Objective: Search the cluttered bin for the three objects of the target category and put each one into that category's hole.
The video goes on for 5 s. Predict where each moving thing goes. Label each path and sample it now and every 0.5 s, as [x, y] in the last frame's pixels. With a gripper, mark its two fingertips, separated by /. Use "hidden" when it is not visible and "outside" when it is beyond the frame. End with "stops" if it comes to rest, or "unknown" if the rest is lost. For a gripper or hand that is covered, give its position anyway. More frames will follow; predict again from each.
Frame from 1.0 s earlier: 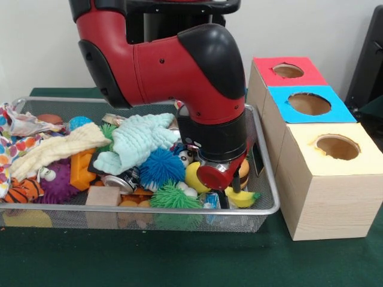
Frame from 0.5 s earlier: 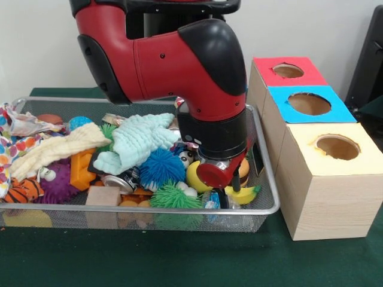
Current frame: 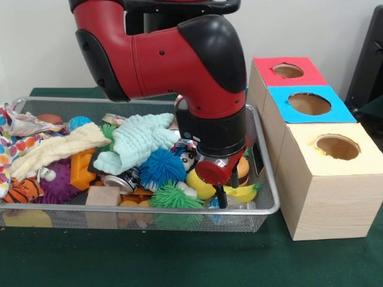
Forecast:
clear plastic bottle: [229, 210] [230, 210] [231, 210] [231, 210] [234, 211] [236, 211] [237, 211] [243, 209] [243, 208] stops
gripper: [235, 190]/[228, 205] [231, 186]/[223, 202] [227, 200]/[218, 217] [226, 204]/[217, 221] [230, 204]/[221, 221] [234, 203]/[227, 220] [235, 203]/[228, 219] [243, 200]/[237, 217] [243, 199]/[238, 215] [243, 199]/[238, 215] [245, 196]/[241, 212]

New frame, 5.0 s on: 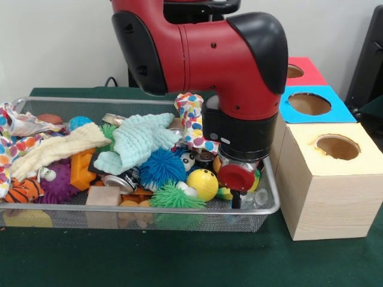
clear plastic bottle: [245, 206] [247, 203] [246, 203] [244, 202] [233, 203] stops
gripper: [246, 196]/[241, 212] [247, 194]/[243, 210] [248, 193]/[243, 209] [249, 193]/[244, 208] [252, 192]/[247, 208] [267, 198]/[267, 198] [266, 198]/[266, 198] [260, 200]/[260, 200] [253, 199]/[253, 199] stops

